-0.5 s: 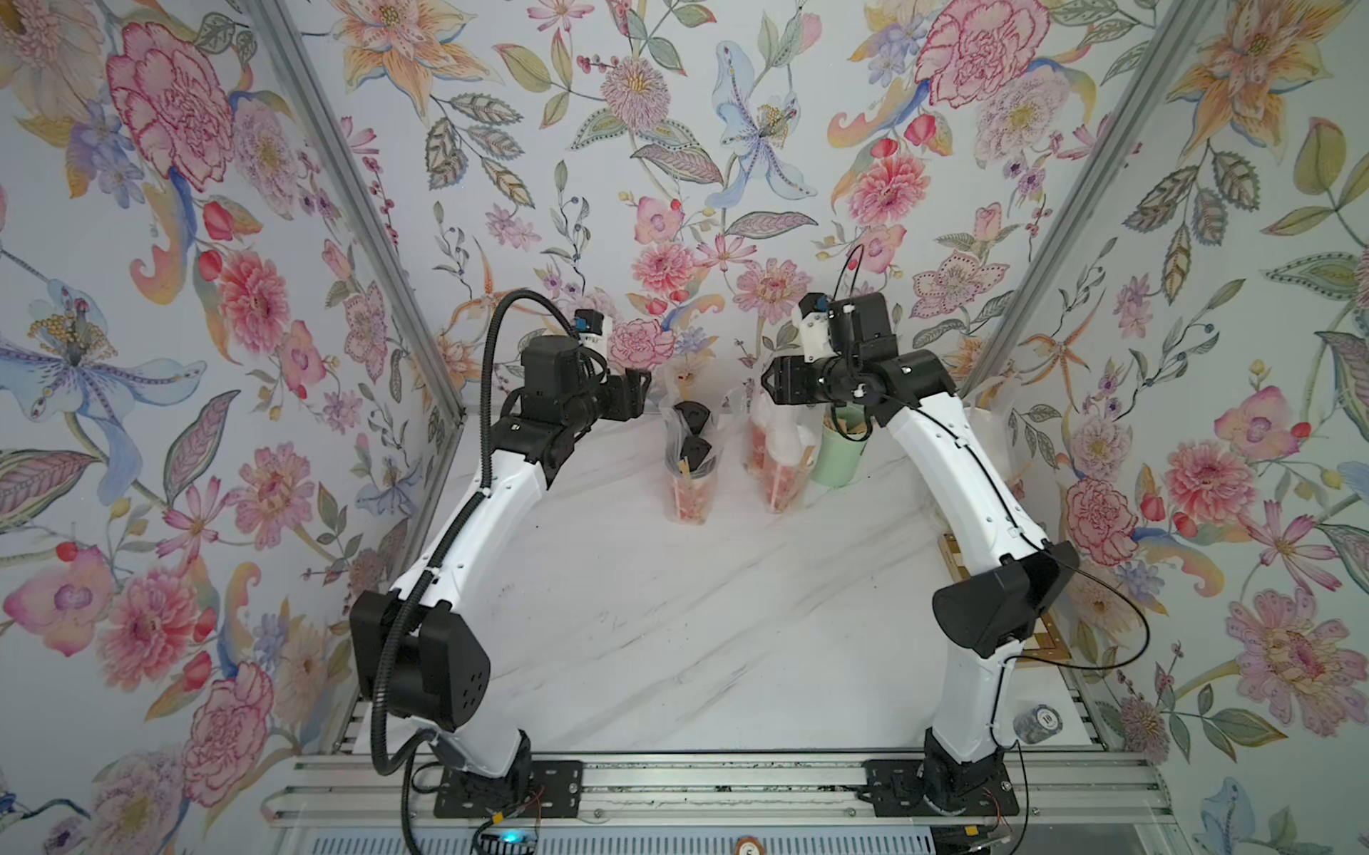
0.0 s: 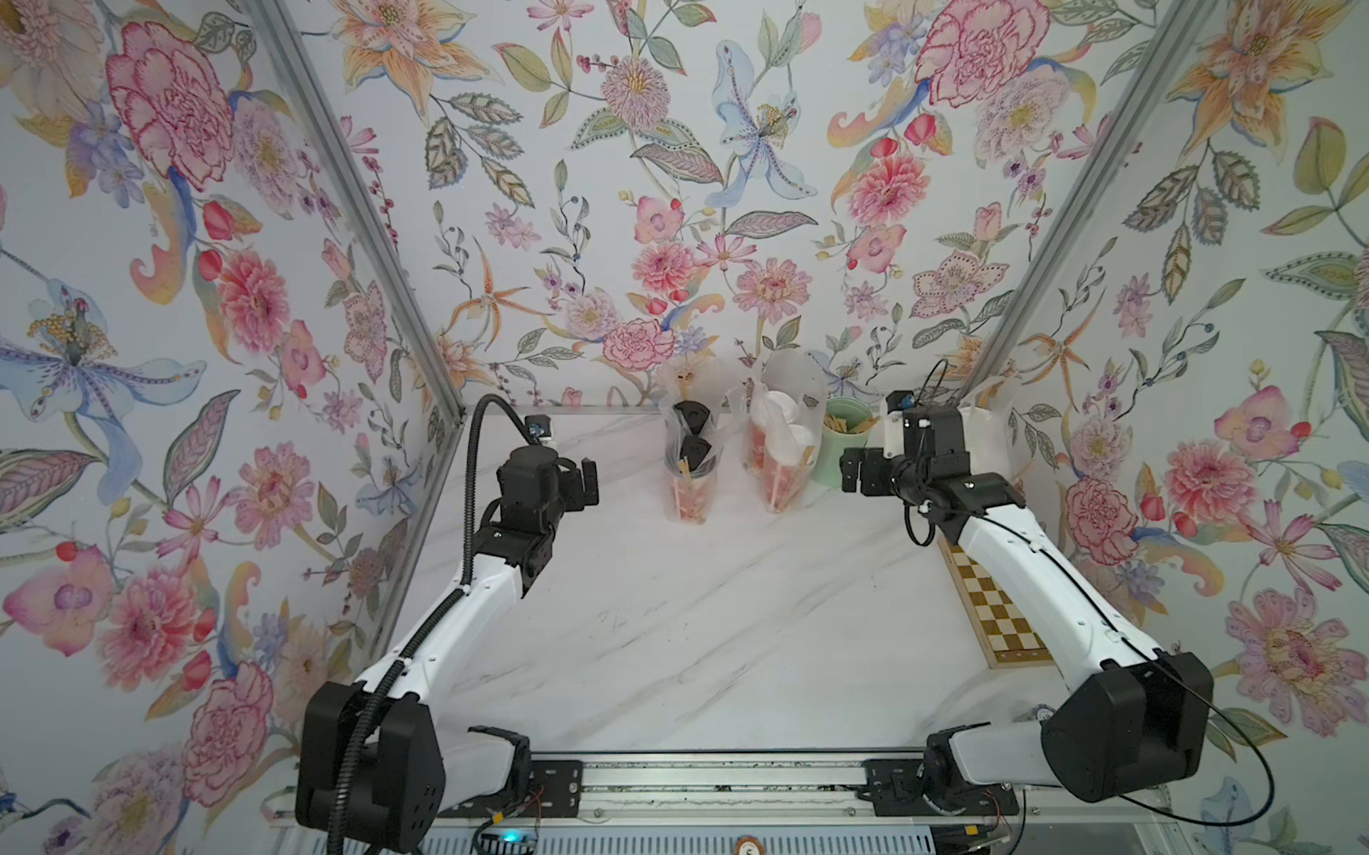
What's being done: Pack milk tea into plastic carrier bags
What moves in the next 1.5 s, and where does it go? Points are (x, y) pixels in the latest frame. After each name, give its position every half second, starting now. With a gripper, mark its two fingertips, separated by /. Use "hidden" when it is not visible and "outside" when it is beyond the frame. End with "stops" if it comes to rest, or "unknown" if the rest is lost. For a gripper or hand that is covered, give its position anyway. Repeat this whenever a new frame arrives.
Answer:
robot's left gripper: (528, 466)/(585, 463) (501, 526)/(556, 523) (484, 532)/(540, 526) (489, 525)/(545, 521)
robot's right gripper: (842, 459)/(897, 458) (875, 506)/(927, 510) (880, 492)/(933, 493) (867, 524)/(918, 522)

